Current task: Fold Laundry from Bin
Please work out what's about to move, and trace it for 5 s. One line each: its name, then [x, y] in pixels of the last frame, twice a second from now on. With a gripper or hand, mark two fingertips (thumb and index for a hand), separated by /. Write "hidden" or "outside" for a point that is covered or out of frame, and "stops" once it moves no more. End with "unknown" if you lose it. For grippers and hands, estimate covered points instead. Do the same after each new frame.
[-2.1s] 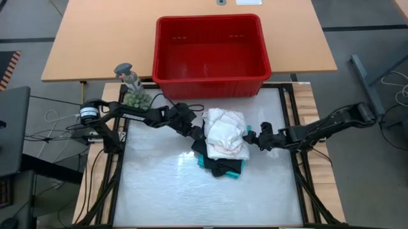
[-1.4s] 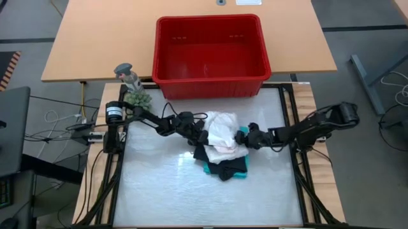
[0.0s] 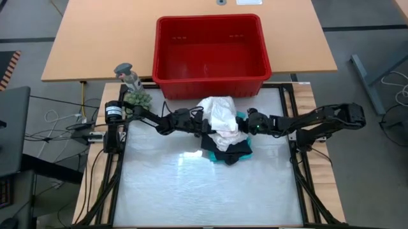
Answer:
white garment: [221, 122] [223, 126] [221, 128] [220, 128] [221, 128] [222, 127] [221, 121] [216, 111] [211, 96] [205, 70] [194, 46]
black garment: [226, 141] [225, 144] [224, 145] [223, 146] [225, 145] [228, 145] [228, 139] [226, 129] [224, 115] [219, 92] [208, 68]
teal garment: [229, 137] [229, 139] [229, 140] [229, 140] [230, 140] [232, 139] [232, 133] [231, 123] [230, 108] [225, 82] [214, 56]
robot's left gripper: [219, 130]/[219, 129] [215, 134]/[218, 135] [205, 142]/[211, 141] [201, 139]/[211, 138] [207, 143]/[216, 141] [214, 139]/[218, 138] [219, 134]/[220, 133] [216, 125]/[217, 125] [213, 109]/[214, 108] [210, 78]/[211, 78] [191, 51]/[192, 50]
robot's right gripper: [230, 124]/[232, 125] [232, 126]/[234, 127] [231, 128]/[233, 128] [231, 128]/[233, 129] [231, 128]/[233, 129] [231, 128]/[233, 129] [230, 127]/[231, 127] [224, 119]/[226, 120] [218, 101]/[219, 101] [212, 74]/[213, 74] [193, 43]/[194, 43]

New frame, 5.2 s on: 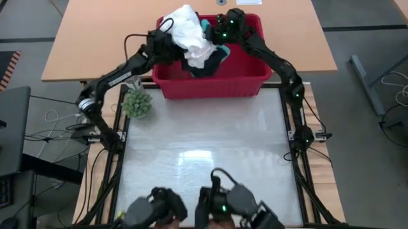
white garment: [190, 36] [196, 48] [201, 56] stops
black garment: [203, 58] [206, 63] [208, 67] stops
teal garment: [209, 46] [213, 56] [217, 62] stops
hand on the left: [177, 219]/[171, 213] [184, 206]/[177, 199] [189, 204]/[178, 196] [186, 198]/[176, 191] [183, 194]/[174, 188] [182, 196]/[172, 191] [184, 198]/[175, 193] [189, 201]/[180, 195] [194, 204]/[185, 197] [189, 200]/[183, 195] [193, 198]/[186, 193]
hand on the right: [210, 220]/[217, 214] [214, 195]/[223, 190] [219, 179]/[230, 176] [230, 173]/[241, 171] [236, 173]/[247, 170] [226, 191]/[236, 184] [221, 196]/[231, 189] [221, 193]/[230, 186] [221, 190]/[229, 183] [221, 188]/[229, 182] [222, 186]/[231, 180]
robot's left gripper: [189, 48]/[191, 47] [193, 66]/[194, 64] [193, 70]/[198, 66] [192, 70]/[197, 66] [188, 62]/[193, 57] [185, 62]/[191, 57] [185, 51]/[192, 46] [189, 52]/[196, 49] [199, 49]/[205, 48] [199, 60]/[199, 60] [201, 63]/[201, 63]
robot's right gripper: [191, 38]/[193, 39] [198, 51]/[199, 52] [208, 45]/[212, 50] [218, 36]/[223, 43] [218, 27]/[222, 32] [203, 38]/[207, 42] [199, 45]/[201, 48] [203, 53]/[203, 53] [204, 63]/[204, 63] [206, 61]/[206, 61] [205, 58]/[206, 58]

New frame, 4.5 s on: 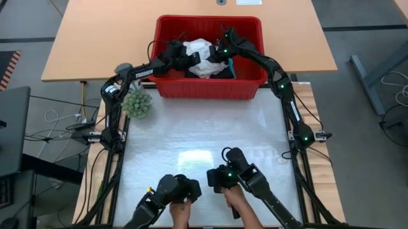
hand on the left: [189, 200]/[183, 195] [193, 198]/[186, 193] [186, 196]/[178, 191] [182, 194]/[173, 190] outside outside outside outside outside outside outside
hand on the right: [221, 188]/[229, 182] [222, 186]/[231, 180] [238, 186]/[246, 180] [247, 186]/[255, 181] outside outside outside outside outside outside outside
robot's left gripper: [199, 60]/[199, 60] [201, 63]/[201, 63] [199, 52]/[199, 52] [197, 27]/[197, 27] [169, 26]/[169, 26] [130, 71]/[130, 71] [113, 91]/[113, 91] [124, 112]/[124, 112] [138, 116]/[138, 116] [153, 121]/[153, 121] [156, 123]/[156, 123]
robot's right gripper: [206, 61]/[206, 61] [205, 58]/[206, 58] [214, 38]/[214, 39] [229, 19]/[229, 19] [262, 30]/[262, 29] [283, 71]/[282, 70] [288, 107]/[287, 105] [280, 116]/[279, 114] [269, 117]/[268, 116] [259, 124]/[259, 123] [256, 130]/[256, 128]

